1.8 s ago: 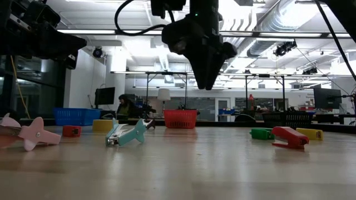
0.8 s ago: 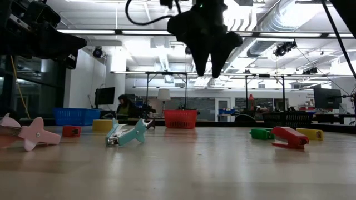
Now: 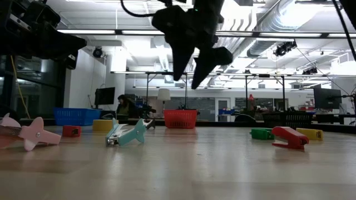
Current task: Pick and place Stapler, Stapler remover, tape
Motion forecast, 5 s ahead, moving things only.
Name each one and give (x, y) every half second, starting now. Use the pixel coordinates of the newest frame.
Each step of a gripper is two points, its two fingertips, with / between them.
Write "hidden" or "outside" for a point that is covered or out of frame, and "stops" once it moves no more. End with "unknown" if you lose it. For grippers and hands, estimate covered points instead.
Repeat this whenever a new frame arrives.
green stapler: (263, 134) (263, 134) (263, 134) (263, 134) (263, 134) (263, 134) (261, 129) (255, 116) (250, 103) (268, 107) (287, 111)
robot's right gripper: (178, 80)/(193, 88) (228, 100)/(244, 105) (250, 120)/(265, 121) (254, 135)/(268, 134) (256, 139)/(268, 137) (263, 139)/(268, 137) (264, 130)/(266, 129) (252, 101)/(254, 100) (248, 100)/(251, 99) (260, 100)/(263, 99) (288, 109)/(292, 108)

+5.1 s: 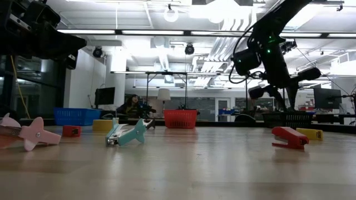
green stapler: (290, 112) (288, 114) (285, 116) (284, 118) hidden hidden hidden hidden hidden hidden hidden
robot's right gripper: (289, 110)/(293, 109) (290, 106)/(294, 105) (287, 112)/(292, 111) (283, 117)/(292, 116) (278, 117)/(291, 116) (271, 107)/(284, 106) (255, 103)/(267, 104) (273, 105)/(269, 104) (291, 113)/(274, 113) (291, 129)/(273, 126) (289, 134)/(270, 131)

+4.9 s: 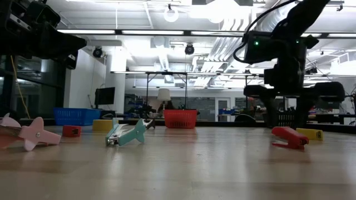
red stapler: hidden hidden hidden hidden (249, 110) (257, 109) (272, 108) (280, 110) hidden hidden hidden
robot's right gripper: (293, 133)/(273, 130) (288, 136)/(272, 134) (283, 136)/(276, 135) (257, 124)/(256, 123) (241, 110)/(245, 111) (253, 110)/(258, 110) (271, 108)/(276, 108) (281, 109)/(287, 109) (281, 110)/(292, 109) (275, 111)/(287, 111) (264, 103)/(276, 103)

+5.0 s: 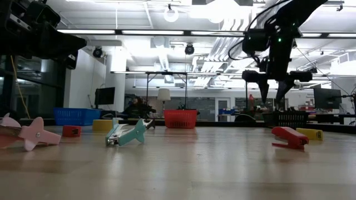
yellow stapler: (309, 134) (309, 134) (309, 134) (309, 134) (309, 134) (309, 134) (309, 134) (309, 134) (303, 132) (284, 115) (277, 99)
robot's right gripper: (264, 103)/(276, 103) (261, 98)/(271, 99) (270, 99)/(280, 101) (283, 97)/(294, 100) (295, 110)/(310, 111) (295, 129)/(312, 128) (299, 138)/(317, 137) (305, 138)/(315, 137) (305, 137)/(310, 137) (278, 116)/(282, 117) (269, 99)/(272, 100)

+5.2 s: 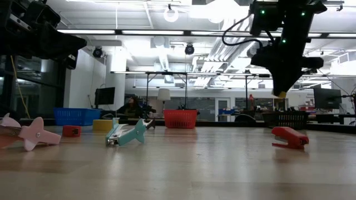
yellow stapler: (279, 93) (295, 104) (289, 106) (284, 107) (283, 110) hidden hidden hidden hidden hidden hidden
robot's right gripper: (278, 96)/(280, 96) (295, 107)/(298, 106) (287, 108)/(291, 109) (283, 110)/(287, 110) (281, 114)/(286, 115) (279, 113)/(288, 116) (273, 109)/(284, 112) (263, 104)/(274, 106) (251, 103)/(258, 105) (253, 98)/(261, 104) (265, 92)/(277, 103)

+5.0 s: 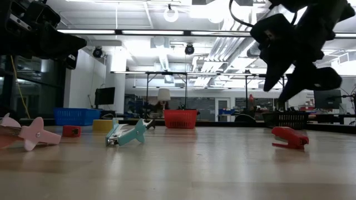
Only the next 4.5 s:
red stapler: (290, 138) (290, 138) (290, 138) (290, 138) (290, 138) (290, 138) (290, 138) (290, 138) (268, 113) (248, 78)
robot's right gripper: (265, 92)/(277, 103) (259, 92)/(273, 104) (258, 95)/(276, 100) (266, 121)/(285, 122) (277, 129)/(297, 129) (275, 133)/(295, 133) (277, 148)/(294, 147) (281, 147)/(288, 147) (256, 116)/(262, 116) (245, 84)/(249, 84)

